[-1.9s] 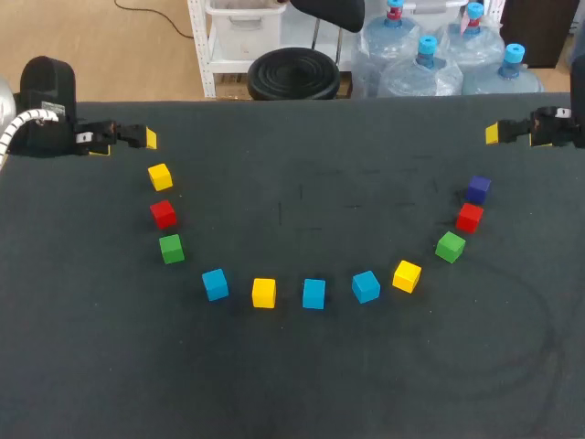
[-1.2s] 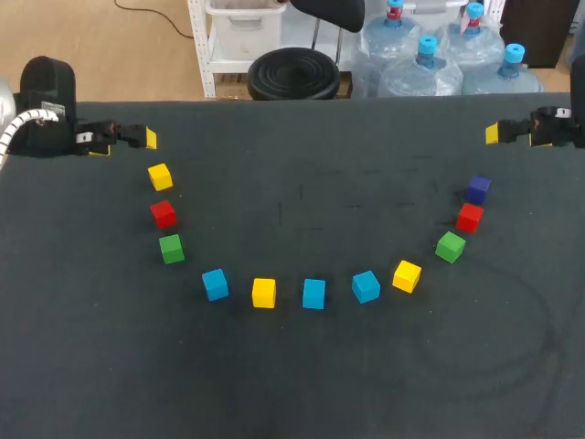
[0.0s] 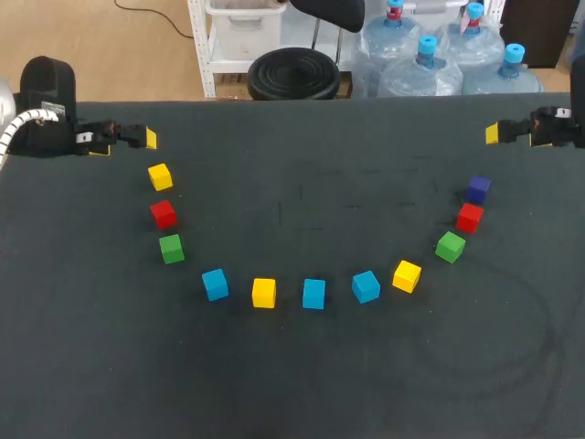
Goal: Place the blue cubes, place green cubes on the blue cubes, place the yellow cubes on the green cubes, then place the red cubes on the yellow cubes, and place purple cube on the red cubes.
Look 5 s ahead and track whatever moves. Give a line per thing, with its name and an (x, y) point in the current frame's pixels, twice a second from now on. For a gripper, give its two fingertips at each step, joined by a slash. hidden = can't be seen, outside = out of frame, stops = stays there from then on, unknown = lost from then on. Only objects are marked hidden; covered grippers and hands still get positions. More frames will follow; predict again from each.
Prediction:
robot's right gripper: (491, 138)/(532, 141) (491, 138)/(532, 141) (491, 138)/(532, 141) (462, 146)/(503, 140) (425, 197)/(459, 177) (377, 222)/(409, 197) (367, 248)/(401, 222) (357, 276)/(391, 252) (342, 281)/(376, 255) (353, 291)/(389, 267) (359, 294)/(378, 279)

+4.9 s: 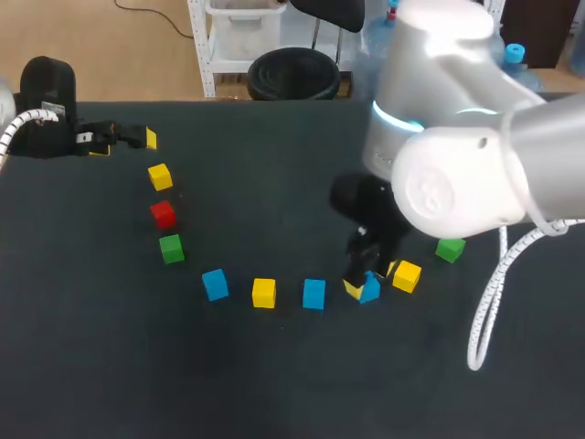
light blue cube: (366, 286) (362, 293) (362, 293) (363, 293) (368, 280) (375, 264) (375, 244) (373, 222) (360, 219) (347, 222) (340, 231)
robot's right gripper: (356, 295)/(382, 276) (363, 293)/(374, 284) (349, 307)/(380, 277) (352, 307)/(375, 284) (357, 299)/(368, 288) (368, 276)/(376, 262) (399, 231)/(400, 219) (377, 227)/(373, 214) (365, 229)/(360, 216) (348, 222)/(345, 210) (342, 237)/(339, 225)

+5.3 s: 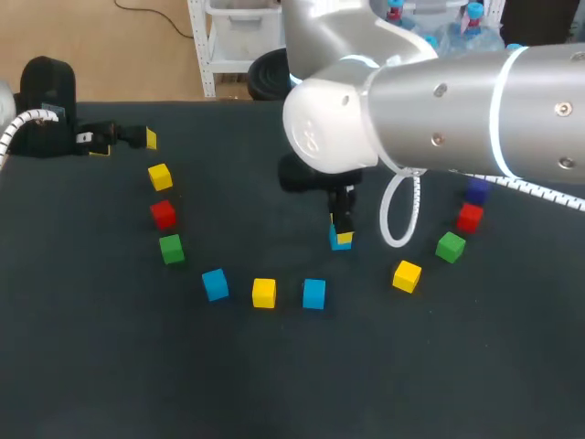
robot's right gripper: (344, 241)/(340, 229) (344, 239)/(341, 228) (342, 236)/(339, 225) (343, 238)/(340, 227) (342, 242)/(339, 230) (342, 245)/(339, 229) (341, 236)/(336, 203) (343, 200)/(348, 168) (345, 221)/(349, 186) (334, 268)/(334, 227) (332, 305)/(328, 262)

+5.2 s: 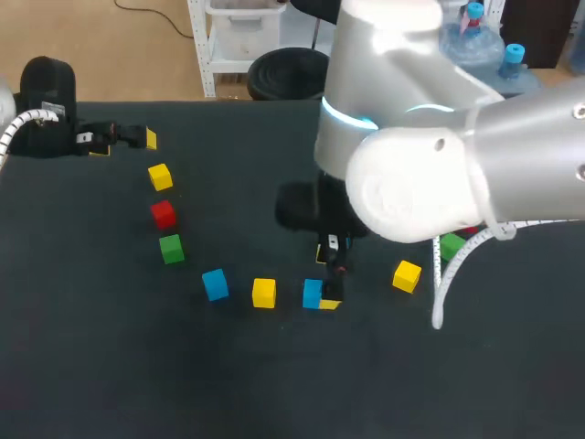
light blue cube: (314, 294) (314, 294) (314, 294) (314, 281) (314, 269) (312, 256) (312, 244) (314, 238) stops
robot's right gripper: (328, 305)/(325, 263) (318, 315)/(314, 273) (316, 308)/(313, 283) (318, 295)/(316, 280) (314, 278)/(312, 263) (310, 263)/(310, 249) (310, 250)/(310, 238) (311, 243)/(313, 231) (312, 243)/(313, 230) (313, 242)/(314, 230) (313, 248)/(315, 226)

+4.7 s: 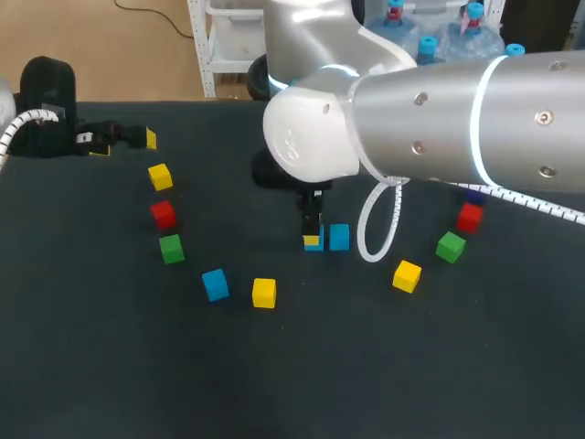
robot's left gripper: (107, 149)/(151, 144) (107, 149)/(151, 144) (107, 149)/(151, 144) (107, 149)/(151, 144) (107, 149)/(151, 144) (107, 149)/(151, 144) (107, 149)/(151, 144) (107, 148)/(151, 144) (122, 132)/(164, 152) (145, 150)/(167, 188) (180, 202)/(180, 249)
robot's right gripper: (313, 242)/(314, 230) (311, 253)/(315, 220) (309, 238)/(315, 204) (314, 198)/(325, 165) (374, 154)/(393, 123) (433, 139)/(466, 113) (470, 154)/(506, 128) (472, 159)/(509, 133) stops

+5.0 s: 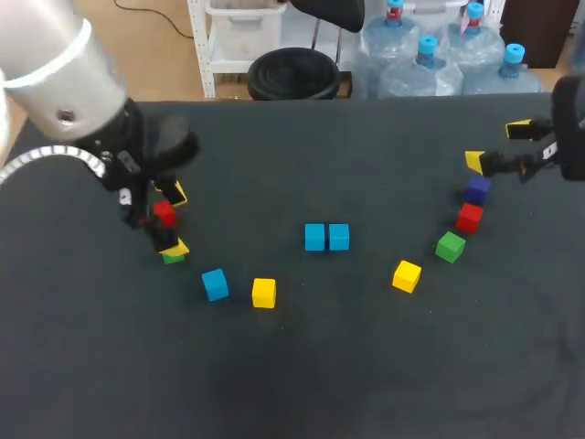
light blue cube: (215, 284) (215, 284) (215, 284) (215, 284) (215, 284) (215, 284) (215, 286) (214, 272) (233, 258) (258, 241) (272, 241)
robot's left gripper: (180, 202)/(180, 249) (209, 226)/(220, 268) (207, 247)/(222, 286) (201, 251)/(214, 290) (203, 260)/(215, 303) (208, 264)/(220, 306) (214, 278)/(217, 293) (215, 262)/(215, 276) (235, 248)/(234, 262) (260, 230)/(258, 243) (275, 229)/(271, 242)

